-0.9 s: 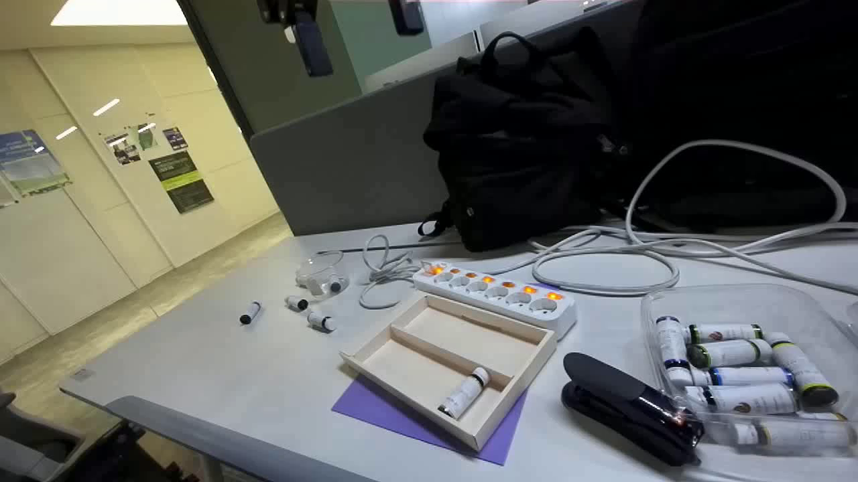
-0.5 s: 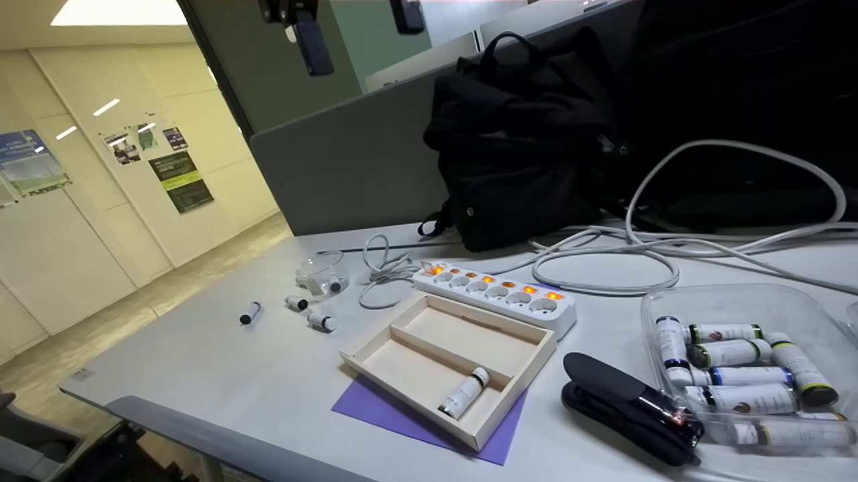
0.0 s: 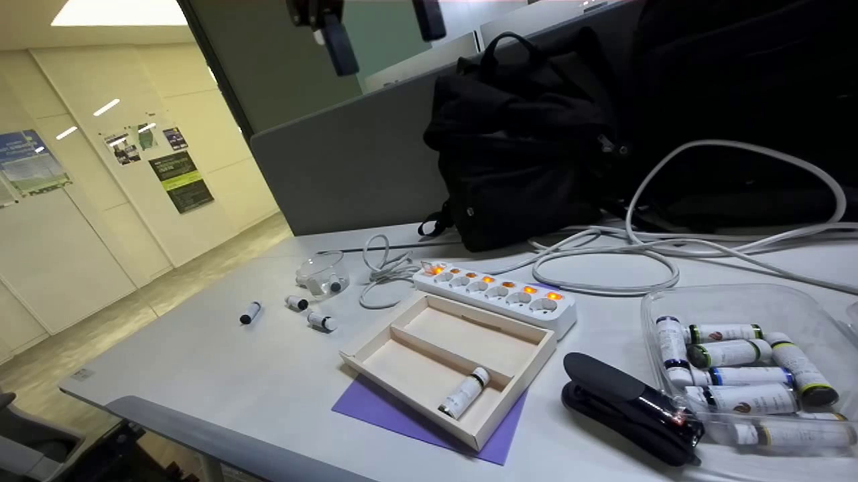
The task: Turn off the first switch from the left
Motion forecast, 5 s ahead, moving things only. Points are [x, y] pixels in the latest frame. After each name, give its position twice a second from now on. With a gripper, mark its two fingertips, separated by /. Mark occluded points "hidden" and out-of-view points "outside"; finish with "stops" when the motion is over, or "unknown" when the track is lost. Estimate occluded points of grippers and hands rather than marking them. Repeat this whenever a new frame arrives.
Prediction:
black robot gripper: [347, 72]/[434, 37] [445, 121]/[527, 90] [452, 120]/[536, 90] [494, 197]/[539, 184] [534, 265]/[547, 262] [553, 287]/[559, 286] [561, 290]/[568, 289] [559, 288]/[566, 287] [549, 292]/[557, 290] stops

